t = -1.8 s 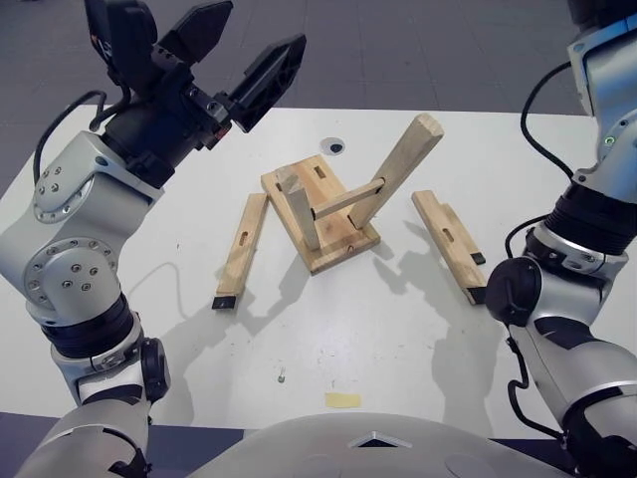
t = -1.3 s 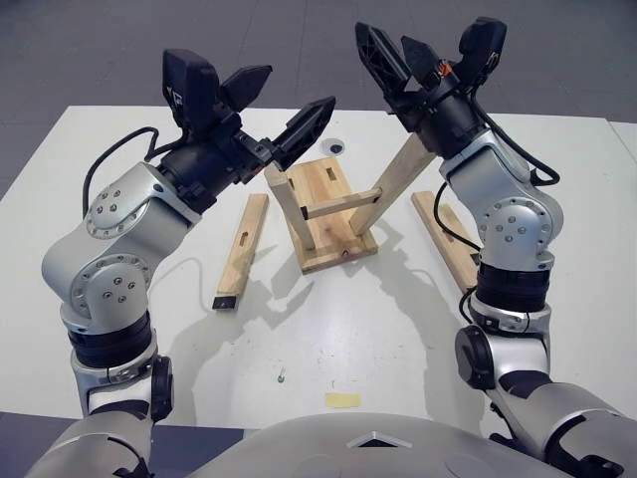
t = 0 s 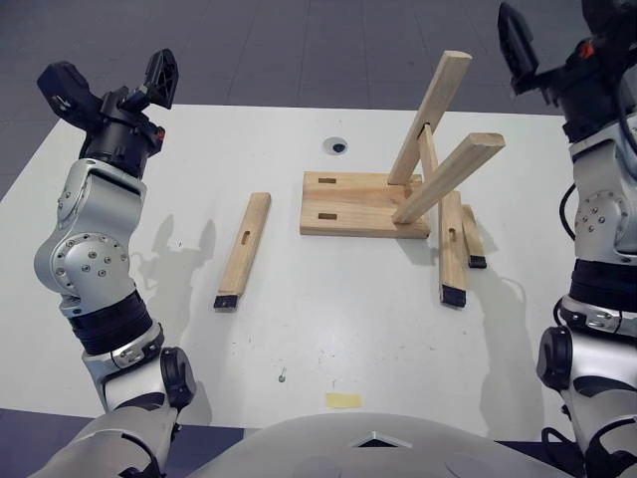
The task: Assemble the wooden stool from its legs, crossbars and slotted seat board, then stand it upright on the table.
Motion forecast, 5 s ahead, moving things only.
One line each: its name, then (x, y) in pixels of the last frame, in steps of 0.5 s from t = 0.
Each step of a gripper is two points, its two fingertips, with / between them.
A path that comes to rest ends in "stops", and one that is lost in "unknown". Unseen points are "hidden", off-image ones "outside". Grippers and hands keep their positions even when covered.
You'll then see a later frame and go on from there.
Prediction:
wooden stool seat with two legs and crossbar: (402, 175) (407, 165) (409, 159) (406, 159) (384, 154) stops
short wooden crossbar with black tip: (472, 236) (480, 237) (485, 237) (483, 237) hidden (488, 248) (494, 260) (506, 270) (513, 277) (542, 279) (555, 281)
left gripper: (99, 98)/(168, 50) (109, 104)/(179, 59) (120, 109)/(189, 67) (130, 112)/(197, 75) (135, 116)/(203, 81) (138, 125)/(204, 91) (138, 136)/(206, 106) (141, 143)/(208, 115) (151, 151)/(220, 125) (157, 155)/(226, 131) (159, 158)/(227, 135)
right gripper: (503, 3)/(582, 0) (442, 104)/(500, 86) (423, 169)/(474, 152) (458, 175)/(524, 180) (412, 143)/(477, 148) (424, 190)/(492, 194) (448, 233)/(517, 240) (464, 255)/(535, 263) (470, 259)/(545, 268) (506, 254)/(576, 273) (519, 172)/(574, 172)

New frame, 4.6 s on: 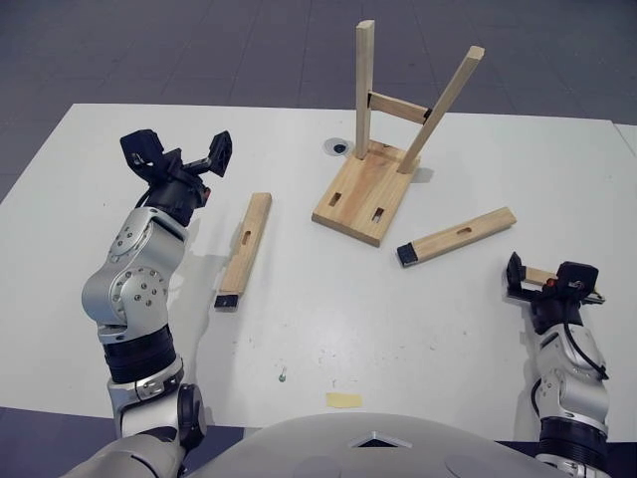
slotted wooden leg with black tip: (456, 237) (456, 237) (456, 237) (456, 237) (456, 237) (456, 237) (455, 239) (453, 240) (449, 240) (446, 237) (440, 230)
short wooden crossbar with black tip: (549, 280) (556, 281) (556, 281) (556, 281) (556, 281) (548, 266) (500, 233) (488, 226) (489, 224) (493, 222) (495, 223)
left gripper: (158, 155)/(227, 131) (159, 158)/(227, 135) (163, 162)/(231, 140) (166, 164)/(235, 144) (169, 165)/(238, 145) (170, 165)/(240, 146) (173, 168)/(242, 150) (172, 175)/(240, 158) (174, 180)/(242, 165) (177, 182)/(246, 169) (180, 182)/(249, 170)
right gripper: (515, 253)/(583, 274) (521, 151)/(571, 146) (540, 205)/(566, 170) (561, 270)/(569, 224) (577, 295)/(581, 247) (568, 271)/(575, 220) (518, 224)/(543, 175) (486, 208)/(548, 189) (470, 248)/(538, 253) (471, 246)/(531, 250) (472, 237)/(513, 240)

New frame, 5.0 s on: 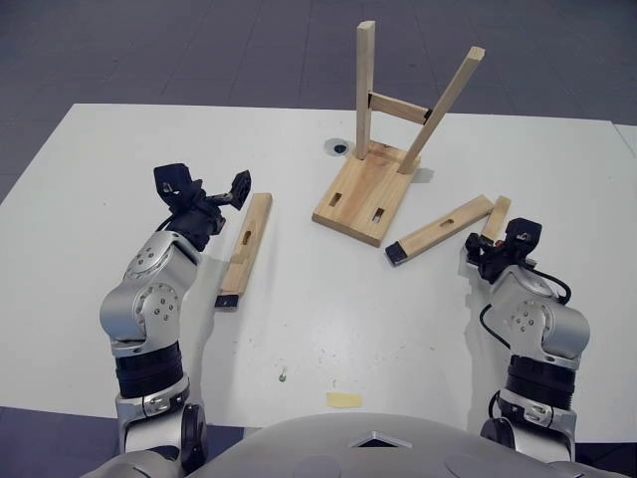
short wooden crossbar with black tip: (495, 223) (500, 221) (424, 128) (334, 108) (310, 133) (306, 132) (227, 145) (207, 202) (213, 212) (217, 211) (224, 211)
left gripper: (180, 182)/(249, 170) (182, 181)/(251, 170) (211, 129)/(269, 101) (266, 107)/(310, 78) (286, 107)/(319, 88) (294, 102)/(315, 94) (211, 121)/(227, 112) (191, 185)/(202, 177) (199, 195)/(210, 188) (203, 195)/(215, 188) (211, 194)/(225, 189)
right gripper: (472, 237)/(513, 240) (491, 239)/(513, 240) (427, 167)/(452, 159) (351, 155)/(373, 137) (330, 177)/(349, 156) (325, 177)/(344, 158) (341, 186)/(371, 160) (363, 185)/(409, 153) (362, 187)/(414, 152) (359, 188)/(410, 152) (355, 188)/(405, 151)

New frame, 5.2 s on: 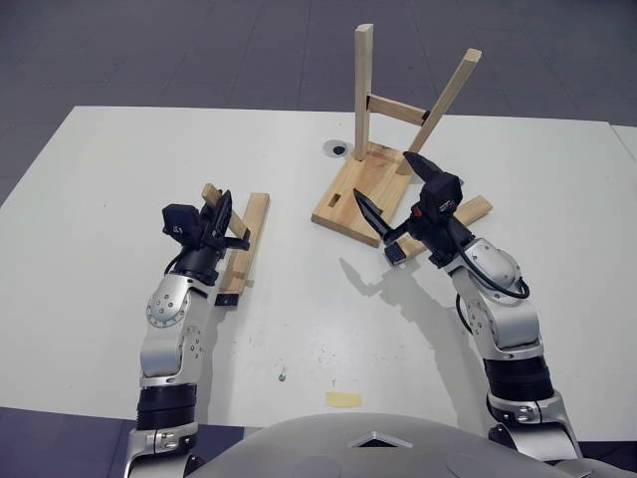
slotted wooden leg with black tip: (242, 249) (237, 249) (233, 248) (231, 248) (230, 249) (230, 249) (230, 249) (230, 249) (230, 249) (230, 249) (243, 174)
short wooden crossbar with black tip: (226, 212) (221, 211) (216, 209) (218, 210) (221, 211) (216, 211) (216, 211) (221, 211) (219, 211) (217, 211) (227, 150)
left gripper: (213, 194)/(229, 190) (208, 195)/(224, 190) (203, 195)/(220, 190) (173, 158)/(222, 153) (137, 112)/(226, 108) (129, 96)/(225, 91) (154, 128)/(237, 125) (105, 125)/(195, 117) (155, 188)/(220, 185) (205, 250)/(245, 253) (224, 192)/(249, 195)
right gripper: (353, 188)/(403, 151) (352, 185)/(403, 148) (352, 183)/(403, 144) (348, 182)/(400, 143) (344, 182)/(396, 143) (343, 183)/(394, 144) (342, 179)/(394, 141) (342, 175)/(395, 136) (343, 181)/(396, 142) (344, 186)/(396, 148) (360, 161)/(417, 130)

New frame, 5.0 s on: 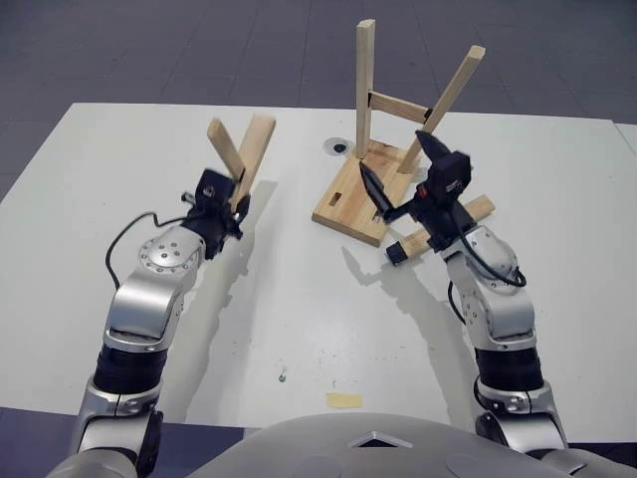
wooden stool seat with two legs and crossbar: (385, 154) (385, 154) (385, 154) (385, 154) (386, 154) (391, 154) (402, 153) (401, 153) (399, 152) (427, 177) (393, 177)
slotted wooden leg with black tip: (243, 174) (331, 146) (359, 140) (373, 142) (415, 156) (471, 168) (490, 154) (486, 159) (482, 163) (547, 170) (489, 182)
slotted wooden leg with black tip: (440, 230) (440, 230) (440, 230) (440, 230) (440, 230) (448, 234) (461, 240) (461, 240) (461, 240) (510, 227) (517, 224)
short wooden crossbar with black tip: (227, 150) (307, 136) (333, 136) (346, 130) (385, 130) (431, 149) (433, 155) (430, 163) (428, 172) (517, 196) (430, 203)
left gripper: (224, 192)/(249, 195) (299, 160)/(323, 180) (324, 154)/(347, 180) (323, 150)/(348, 178) (271, 133)/(316, 164) (218, 123)/(282, 156) (230, 130)/(291, 165) (237, 132)/(295, 168) (244, 135)/(300, 171) (247, 149)/(303, 182) (251, 152)/(306, 185)
right gripper: (360, 161)/(417, 130) (364, 98)/(393, 111) (372, 91)/(391, 107) (389, 95)/(405, 107) (440, 112)/(454, 124) (493, 131)/(506, 142) (501, 114)/(521, 124) (506, 109)/(532, 119) (512, 103)/(542, 115) (538, 141)/(584, 163) (427, 168)/(465, 163)

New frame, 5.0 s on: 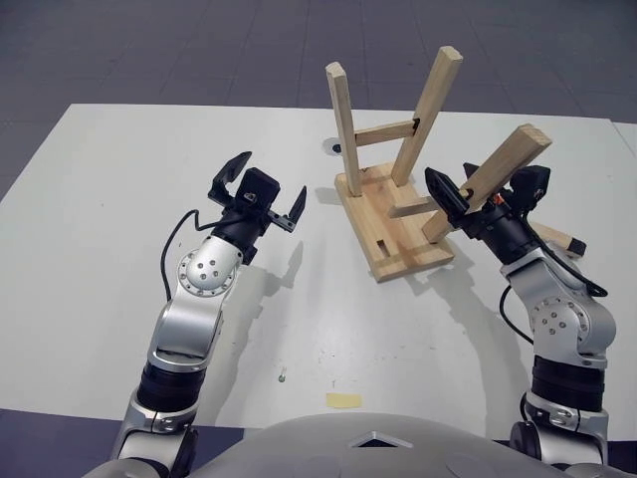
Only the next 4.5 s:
wooden stool seat with two legs and crossbar: (393, 177) (375, 170) stops
slotted wooden leg with black tip: (489, 182) (455, 182) stops
slotted wooden leg with black tip: (517, 224) (515, 225) (515, 225) (515, 225) (510, 229) (494, 221) (508, 147) (502, 41) (441, 36) (361, 72)
short wooden crossbar with black tip: (430, 203) (393, 197) stops
left gripper: (251, 152)/(306, 185) (253, 153)/(307, 187) (253, 152)/(306, 185) (256, 152)/(308, 187) (257, 152)/(309, 186) (257, 151)/(309, 185) (221, 113)/(283, 148) (199, 33)/(278, 56) (241, 3)/(315, 8) (240, 0)/(285, 0)
right gripper: (427, 168)/(465, 163) (486, 26)/(529, 82) (538, 97)/(584, 96) (507, 201)/(539, 183) (495, 240)/(515, 219) (479, 225)/(501, 211) (497, 158)/(524, 148) (473, 26)/(518, 25) (405, 22)/(454, 0) (337, 83)/(373, 46)

